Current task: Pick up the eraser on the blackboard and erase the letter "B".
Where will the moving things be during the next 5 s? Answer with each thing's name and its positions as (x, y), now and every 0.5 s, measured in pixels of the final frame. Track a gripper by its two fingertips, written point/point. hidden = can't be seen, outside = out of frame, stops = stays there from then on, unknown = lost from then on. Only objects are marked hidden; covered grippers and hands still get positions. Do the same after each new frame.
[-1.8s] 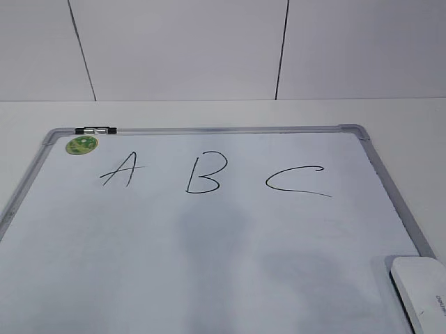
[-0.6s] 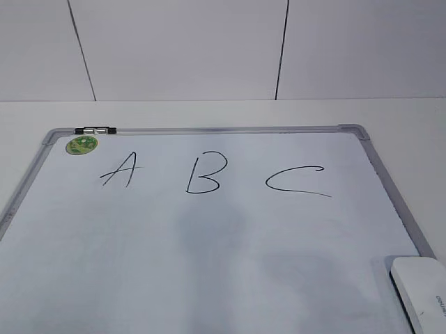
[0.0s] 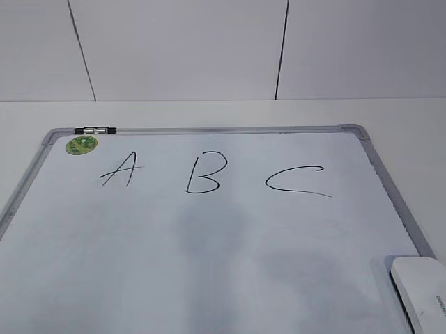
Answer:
robot's left gripper: outside outside outside outside (14, 187)/(29, 188) (34, 184)/(48, 184) (34, 190)/(48, 191) (37, 189)/(51, 189) (36, 189)/(50, 189) (37, 196)/(51, 196) (38, 197)/(52, 197)

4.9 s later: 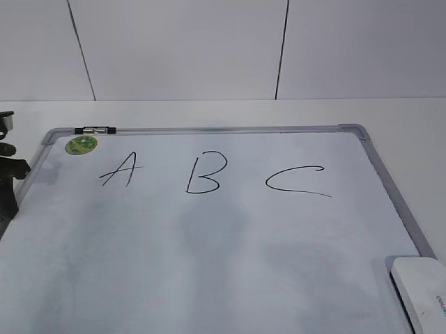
robot's right gripper: outside outside outside (111, 53)/outside outside outside outside (429, 316)/outside (426, 314)/outside (418, 307)/outside (422, 305)/outside

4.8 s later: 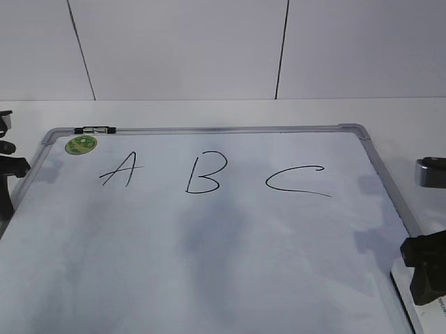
white eraser: (432, 303) (432, 303) (432, 303) (432, 303) (432, 303) (432, 303) (432, 303) (432, 305) (432, 309) (429, 293) (418, 244)
robot's right gripper: (418, 305)/outside (420, 306)/outside (408, 314)/outside (407, 312)/outside (411, 313)/outside (403, 313)/outside (404, 319)/outside (406, 326)/outside (408, 328)/outside (403, 310)/outside (391, 248)/(437, 246)

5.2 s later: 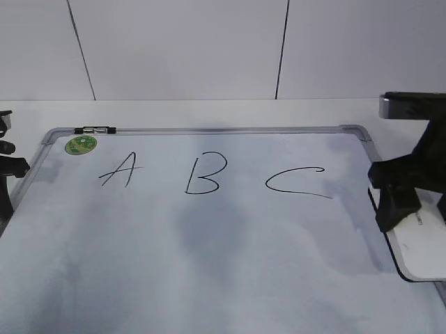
white eraser: (413, 225) (329, 182) (242, 158) (216, 167) (195, 196) (197, 197) (199, 197) (199, 196) (201, 185) (212, 169) (226, 153)
robot's right gripper: (385, 230)/(430, 228) (306, 182)/(344, 175) (221, 154)/(254, 149) (194, 160)/(226, 156) (172, 190)/(203, 181) (178, 196)/(205, 181) (182, 199)/(205, 181) (186, 202)/(208, 182) (187, 193)/(208, 172) (197, 175)/(217, 157) (213, 155)/(234, 140)

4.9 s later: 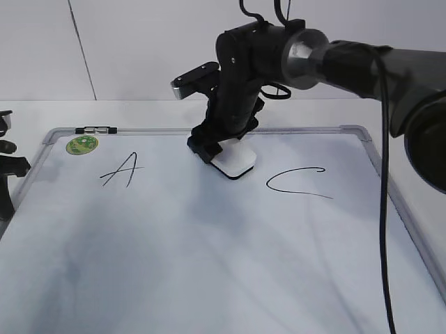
white eraser: (225, 154) (231, 150) (224, 159) (189, 182) (189, 181) (209, 169) (238, 152) (244, 147) (230, 154) (215, 160) (213, 158)
robot's right gripper: (209, 158)/(230, 142) (215, 152)/(237, 139) (203, 168)/(225, 153) (167, 191)/(191, 174) (166, 192)/(190, 176) (195, 178)/(218, 163) (232, 154)/(253, 142) (234, 150)/(255, 138) (223, 157)/(242, 142) (200, 171)/(216, 152) (208, 171)/(219, 149)

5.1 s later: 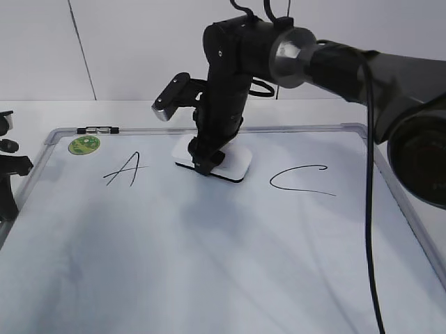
white eraser: (213, 158) (231, 152) (252, 144) (257, 139) (260, 136) (266, 129) (280, 117) (297, 106) (352, 114) (414, 141) (395, 170)
robot's right gripper: (208, 171)/(219, 149) (226, 167)/(238, 147) (250, 157)/(263, 139) (250, 153)/(263, 136) (251, 145)/(266, 130) (247, 135)/(264, 121) (253, 110)/(276, 99) (274, 106)/(302, 98) (324, 113)/(360, 104) (391, 140)/(431, 135) (367, 172)/(404, 168)

